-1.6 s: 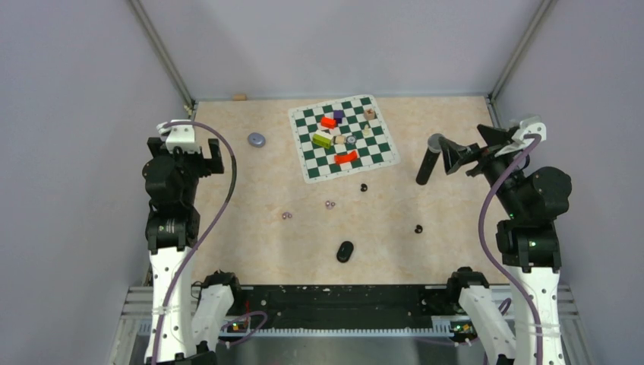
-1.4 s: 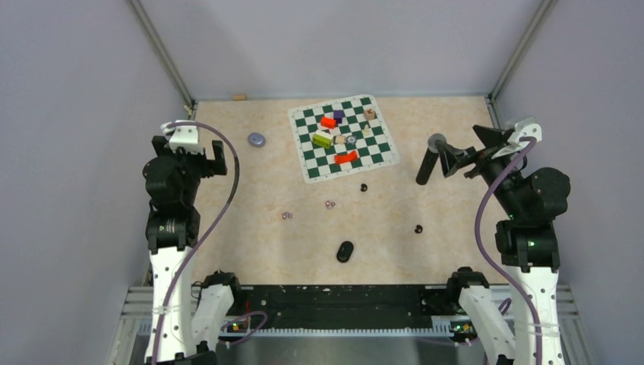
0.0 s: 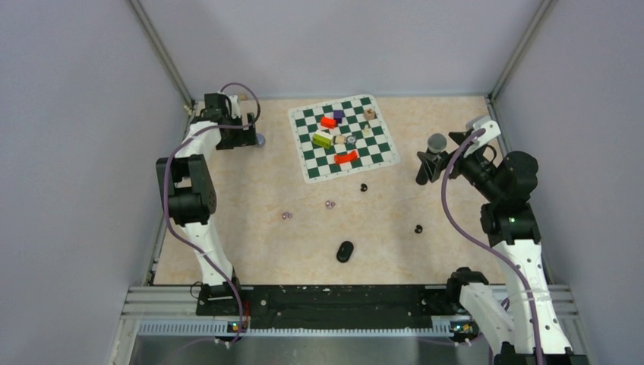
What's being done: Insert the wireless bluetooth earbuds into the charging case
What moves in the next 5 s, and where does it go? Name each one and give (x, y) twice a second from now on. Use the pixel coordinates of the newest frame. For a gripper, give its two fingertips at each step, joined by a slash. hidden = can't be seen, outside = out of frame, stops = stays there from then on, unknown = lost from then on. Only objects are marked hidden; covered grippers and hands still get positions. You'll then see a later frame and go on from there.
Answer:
lavender-grey charging case: (257, 140) (257, 140) (257, 140) (257, 140) (261, 141) (269, 145) (276, 149) (278, 151) (284, 155) (309, 169) (334, 189)
robot's left gripper: (234, 148)/(258, 144) (242, 145)/(266, 142) (242, 140)/(266, 136) (247, 138)/(271, 134) (250, 140)/(270, 138) (265, 142)/(281, 143) (272, 147)/(292, 151) (271, 148)/(284, 151) (278, 152)/(290, 155) (302, 146)/(311, 147) (335, 187)/(335, 192)
robot's right gripper: (419, 151)/(448, 133) (420, 150)/(450, 132) (421, 150)/(450, 133) (421, 150)/(451, 133) (421, 150)/(451, 133) (421, 150)/(451, 133) (421, 150)/(450, 133) (421, 150)/(451, 133) (420, 151)/(450, 134) (398, 169)/(417, 145) (375, 194)/(379, 159)

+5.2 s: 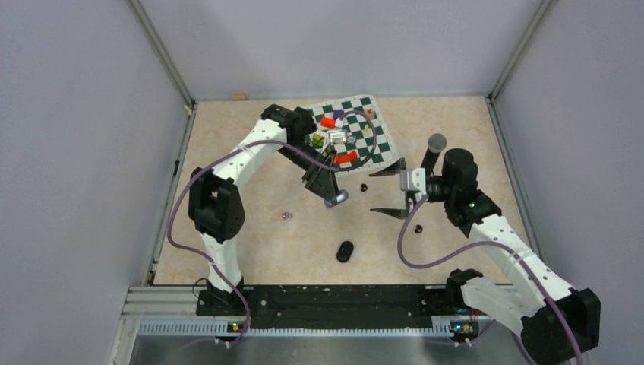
lavender-grey charging case: (336, 199) (341, 202) (347, 210) (347, 213) (347, 216) (346, 218) (346, 219) (347, 217) (351, 198) (356, 177) (357, 180)
robot's left gripper: (338, 197)/(337, 202) (342, 202)/(345, 205) (347, 209)/(350, 213) (347, 213)/(351, 217) (348, 215)/(351, 220) (348, 216)/(351, 221) (348, 216)/(351, 222) (339, 197)/(344, 209) (302, 140)/(315, 167) (327, 160)/(331, 186) (343, 171)/(346, 193)
robot's right gripper: (369, 208)/(369, 176) (361, 213)/(360, 185) (358, 220)/(355, 199) (356, 222)/(353, 206) (355, 221)/(352, 208) (355, 222)/(352, 212) (354, 221)/(352, 214) (354, 222)/(353, 215) (358, 197)/(359, 190) (364, 180)/(365, 172) (365, 184)/(366, 176)

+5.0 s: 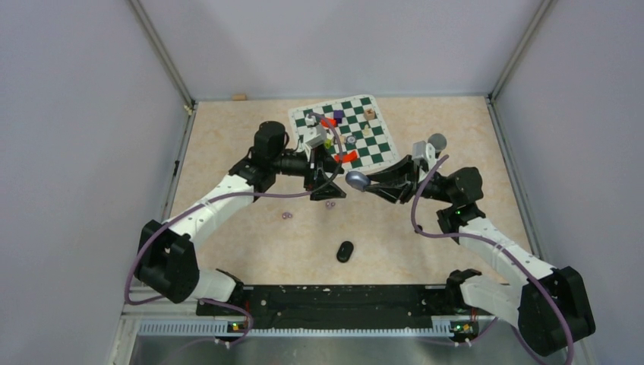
robot's left gripper: (345, 172)/(347, 194) (352, 185)/(351, 207) (353, 183)/(352, 204) (353, 184)/(352, 201) (353, 183)/(353, 197) (353, 180)/(353, 199) (353, 179)/(354, 198) (353, 182)/(354, 191) (353, 184)/(354, 191) (352, 189)/(352, 196) (351, 191)/(351, 199)

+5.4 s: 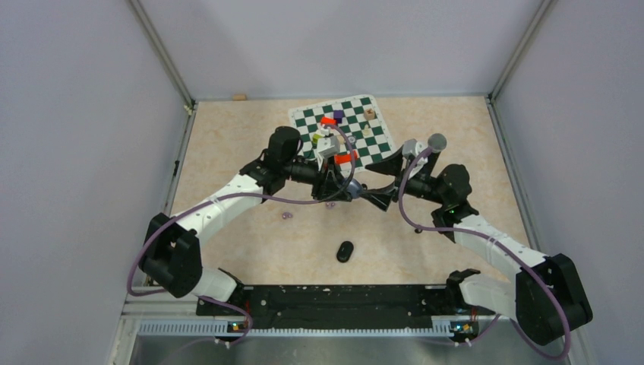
lavender-grey charging case: (353, 189) (353, 189) (356, 189) (329, 181) (283, 171) (280, 181) (278, 186) (276, 185) (275, 181) (275, 177) (275, 171)
robot's left gripper: (352, 191)/(353, 198) (351, 192)/(351, 199) (352, 195)/(352, 202) (318, 174)/(320, 180) (279, 176)/(281, 182) (279, 186)/(280, 192) (277, 193)/(277, 200) (277, 193)/(277, 200) (275, 187)/(275, 194) (273, 187)/(276, 192) (273, 177)/(277, 183)
robot's right gripper: (357, 191)/(365, 167) (358, 187)/(369, 164) (364, 175)/(379, 154) (366, 153)/(383, 128) (332, 196)/(337, 174) (328, 210)/(329, 197) (329, 216)/(329, 208) stops

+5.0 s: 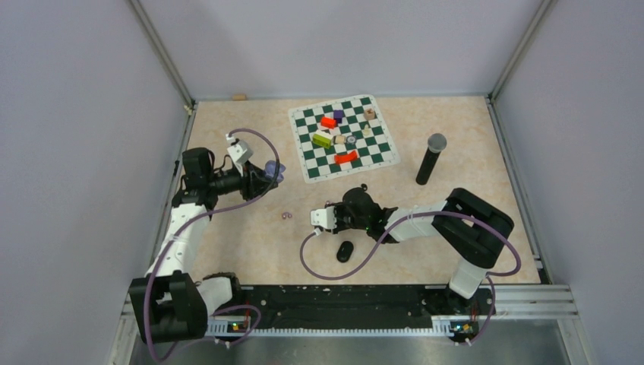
lavender-grey charging case: (275, 171) (275, 172) (276, 173) (276, 174) (276, 175) (276, 178) (282, 180) (300, 174) (317, 180) (325, 190) (328, 199)
small purple earbud: (330, 205) hidden hidden hidden (330, 199) (330, 199) hidden (327, 188) (333, 193) stops
robot's left gripper: (273, 177)/(277, 183) (275, 178)/(278, 185) (275, 179)/(278, 186) (274, 181)/(278, 187) (274, 181)/(278, 187) (275, 182)/(278, 188) (278, 188)/(280, 194) (297, 176)/(298, 185) (317, 183)/(317, 191) (326, 197)/(325, 205) (329, 203)/(327, 210)
robot's right gripper: (331, 215)/(331, 207) (329, 213)/(329, 206) (328, 211)/(328, 206) (327, 209)/(327, 205) (330, 204)/(330, 202) (330, 201)/(330, 201) (334, 183)/(334, 182) (330, 190)/(330, 189) (339, 193)/(339, 192) stops

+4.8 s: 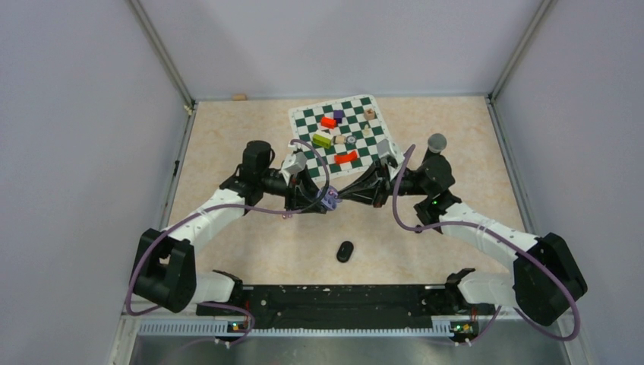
lavender-grey charging case: (328, 199) (327, 200) (326, 203) (326, 205) (326, 205) (327, 204) (329, 204) (327, 202) (325, 199) (310, 192) (276, 177)
small purple earbud: (334, 196) (332, 198) (329, 202) (328, 204) (328, 205) (329, 205) (331, 206) (329, 204) (327, 202) (312, 195) (278, 180)
robot's left gripper: (329, 202)/(327, 210) (329, 204)/(327, 211) (329, 206)/(327, 214) (329, 207)/(327, 215) (329, 207)/(327, 215) (328, 207)/(326, 215) (328, 207)/(326, 215) (328, 207)/(326, 215) (328, 206)/(326, 214) (315, 192)/(314, 200) (277, 174)/(278, 183)
robot's right gripper: (338, 193)/(338, 193) (333, 196)/(333, 195) (331, 198)/(331, 198) (329, 201)/(328, 200) (327, 201)/(327, 201) (327, 208)/(326, 200) (333, 214)/(330, 200) (329, 222)/(325, 205) (328, 220)/(325, 203) (341, 206)/(338, 188) (332, 185)/(334, 173)

